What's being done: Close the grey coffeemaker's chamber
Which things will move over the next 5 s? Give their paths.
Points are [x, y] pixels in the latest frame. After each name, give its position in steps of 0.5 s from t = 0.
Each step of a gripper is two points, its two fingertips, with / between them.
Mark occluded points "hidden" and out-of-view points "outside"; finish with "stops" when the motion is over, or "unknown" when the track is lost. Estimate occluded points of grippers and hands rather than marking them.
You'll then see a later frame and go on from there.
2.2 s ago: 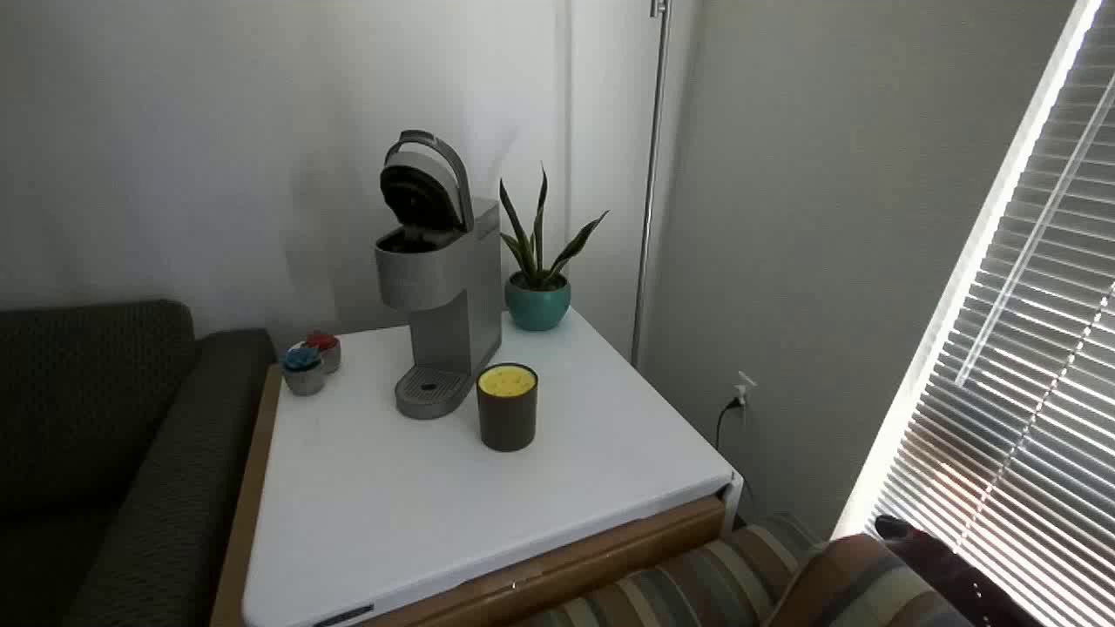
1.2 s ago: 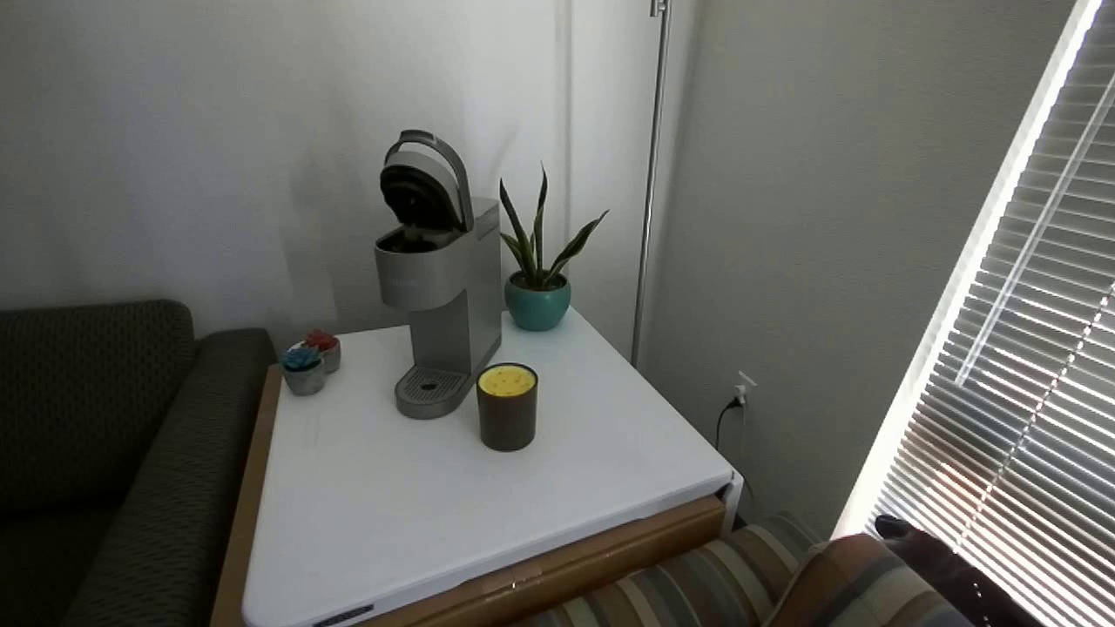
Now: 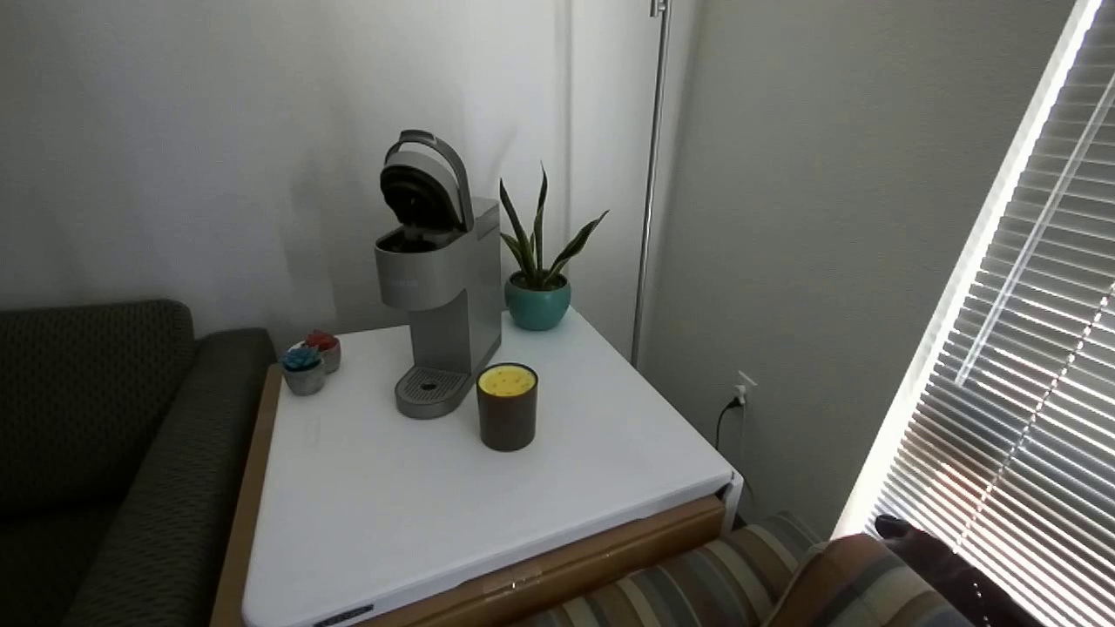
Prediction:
gripper: outside [28, 127]/outside [136, 132]/[58, 108] [320, 129]/[253, 105] [349, 127]/[284, 103] [386, 127]/[326, 101] [451, 117]/[396, 95] [464, 115]/[409, 94] [478, 97]/[421, 81] [515, 68]/[456, 63] [489, 103]/[459, 100]

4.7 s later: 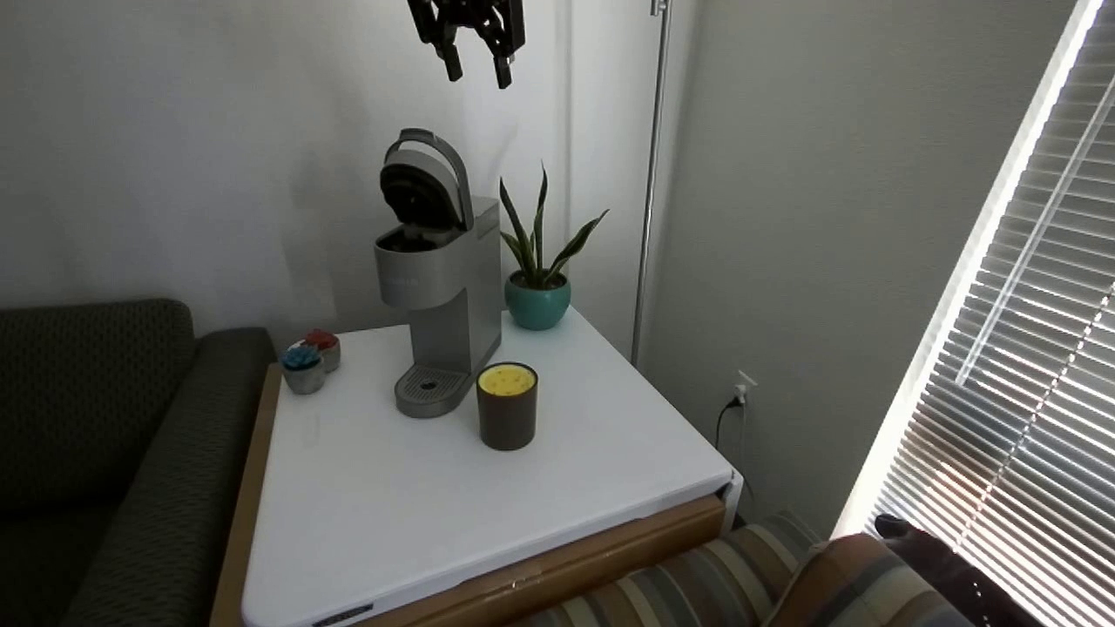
gripper: [506, 84]/[459, 79] [477, 111]/[462, 109] [447, 117]/[446, 117] [425, 118]/[424, 117] [400, 125]/[400, 125] [418, 100]/[417, 100] [439, 134]/[438, 134] [440, 141]/[440, 141] [422, 127]/[421, 127] [442, 105]/[441, 105] [437, 130]/[436, 130]

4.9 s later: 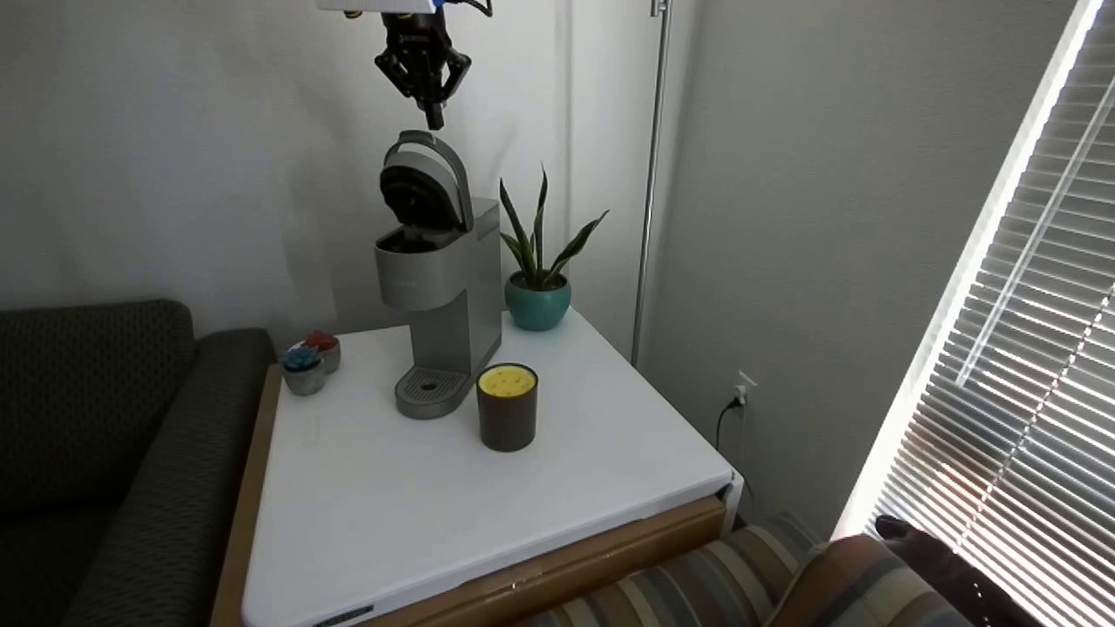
grey coffeemaker lid: [425, 183] [423, 184] [420, 194] [418, 202] [417, 206] [416, 211] [416, 216] [414, 221] stops
gripper: [438, 127]/[438, 127] [429, 144]/[428, 144] [412, 162]/[411, 162] [399, 179]/[398, 179] [396, 189]/[395, 189] [396, 194]/[395, 194] [396, 198]/[395, 197] [384, 219]/[383, 219] stops

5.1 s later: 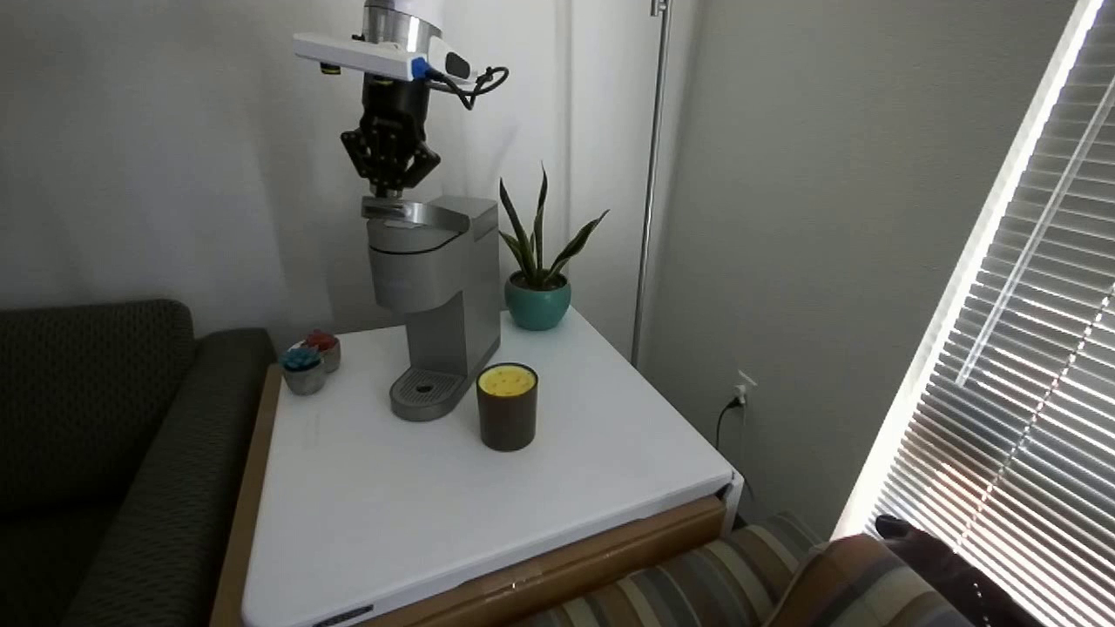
gripper: [386, 219]/[385, 218] [393, 210]/[393, 210] [407, 176]/[406, 176] [405, 149]/[404, 149] [396, 181]/[395, 181] [382, 206]/[381, 205] [380, 209]/[380, 209] [379, 224]/[378, 224] [376, 235]/[376, 235] [379, 233]/[378, 233] [395, 219]/[394, 218]

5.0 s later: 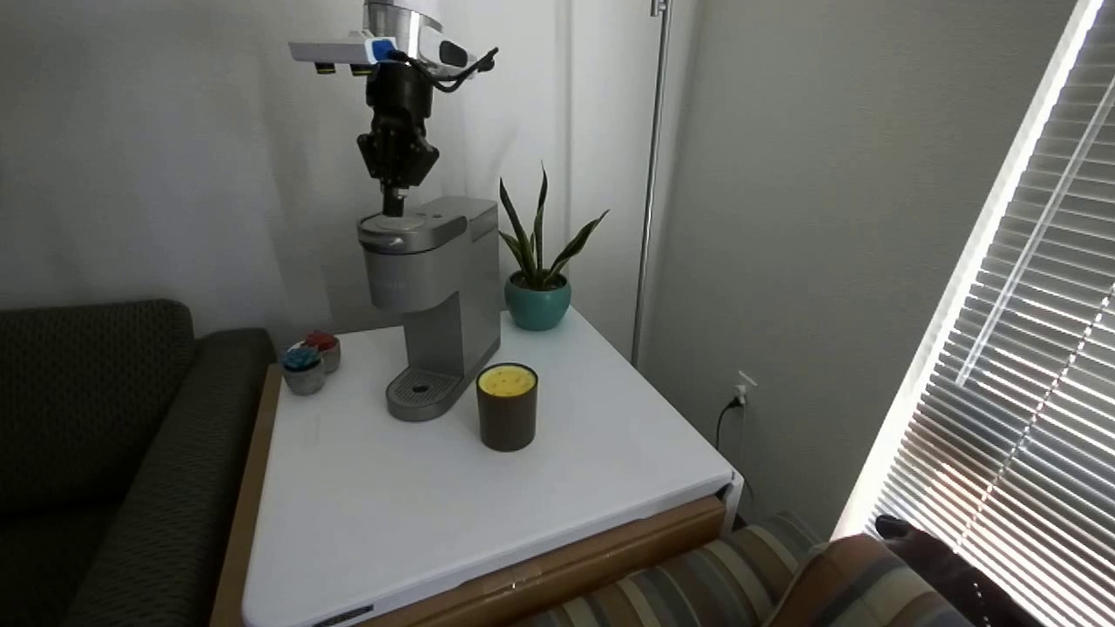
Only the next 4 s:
gripper: [395, 219]/[394, 218] [390, 211]/[390, 211] [375, 217]/[374, 216] [370, 227]/[370, 227] [370, 237]/[369, 237] [371, 230]/[371, 230] [393, 176]/[393, 176] [441, 133]/[441, 133] [462, 129]/[448, 127]

